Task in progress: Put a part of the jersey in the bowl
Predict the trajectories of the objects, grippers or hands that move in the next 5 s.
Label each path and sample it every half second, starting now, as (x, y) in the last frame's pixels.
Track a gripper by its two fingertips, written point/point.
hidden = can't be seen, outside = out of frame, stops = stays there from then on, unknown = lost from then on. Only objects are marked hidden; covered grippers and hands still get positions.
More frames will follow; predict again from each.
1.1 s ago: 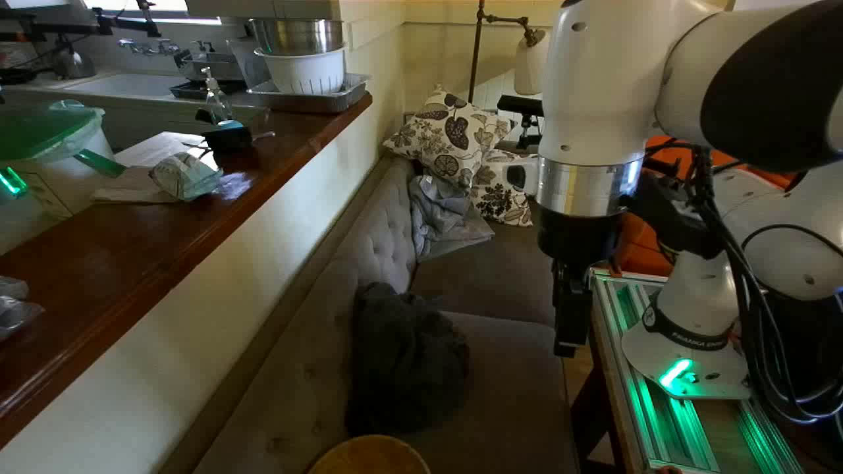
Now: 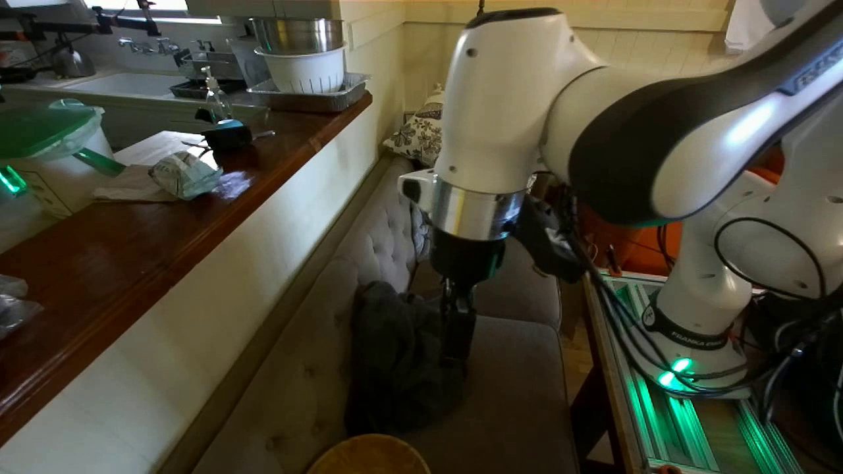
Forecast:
gripper: (446, 311)/(446, 361) (419, 288)/(421, 332) (406, 303)/(405, 345) (392, 322)/(373, 360) (386, 339)/(356, 364) (399, 358)/(365, 371) (400, 362)/(365, 374) (398, 390)/(363, 398) (386, 407)/(351, 412) (381, 404)/(349, 407) (374, 404)/(359, 406)

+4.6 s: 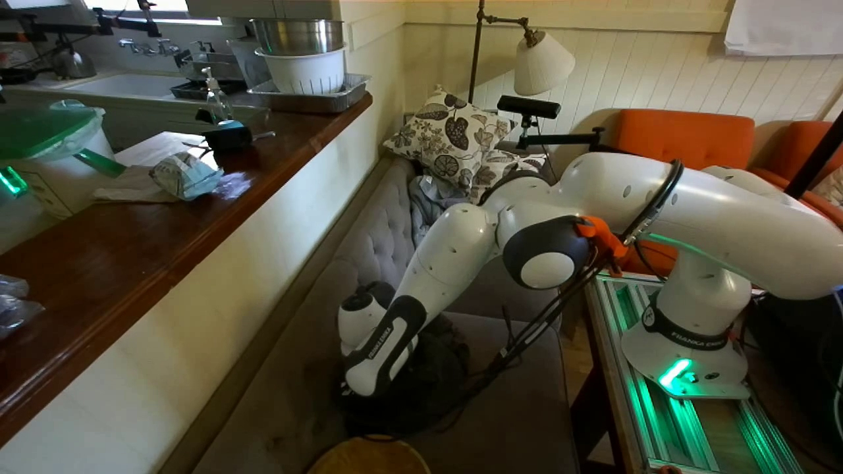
dark grey jersey: (402, 359) (401, 360) (401, 361) (399, 361) (399, 362) (402, 366) (407, 373) (406, 379) (405, 381) stops
gripper: (380, 403)/(351, 406) (373, 403)/(360, 405) (368, 388)/(357, 389) (365, 366)/(354, 367) (374, 372)/(362, 373) (396, 396)/(384, 399) (423, 446)/(412, 453) (399, 467)/outside (399, 465)/(387, 473) (366, 460)/(352, 462) (365, 467)/(352, 471)

